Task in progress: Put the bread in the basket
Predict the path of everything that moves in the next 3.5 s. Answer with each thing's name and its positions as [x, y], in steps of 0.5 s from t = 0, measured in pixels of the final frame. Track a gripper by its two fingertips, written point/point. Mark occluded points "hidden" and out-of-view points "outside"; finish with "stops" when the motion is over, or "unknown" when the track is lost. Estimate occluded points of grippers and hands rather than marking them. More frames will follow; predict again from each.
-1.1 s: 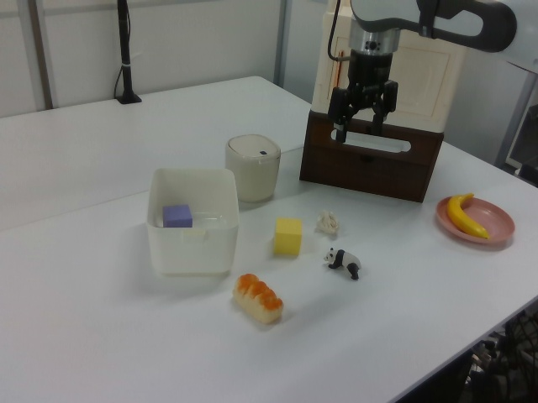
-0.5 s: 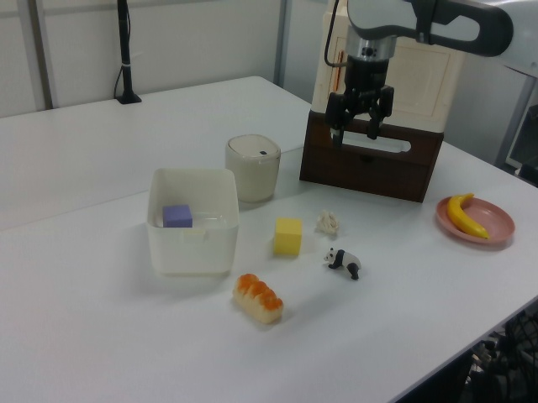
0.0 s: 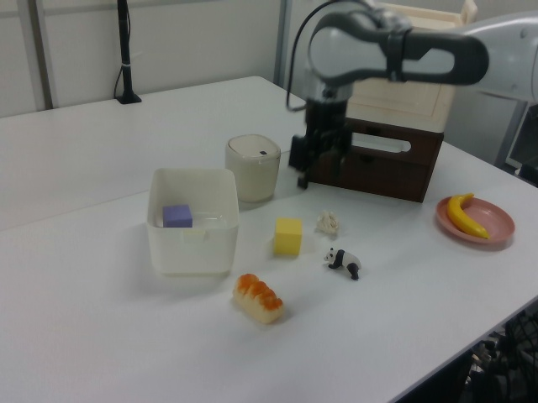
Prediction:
orange-topped bread loaf: [258, 299] [258, 299] [258, 299] [258, 286] [241, 218] [224, 195] [211, 212] [217, 213]
gripper: [333, 177]/[303, 189] [297, 239]/[270, 257] [277, 289]/[249, 312] [266, 294]/[252, 307] [246, 219]/[227, 231] [233, 190]/[205, 193] [233, 193]/[198, 190] [290, 187]/[254, 195]

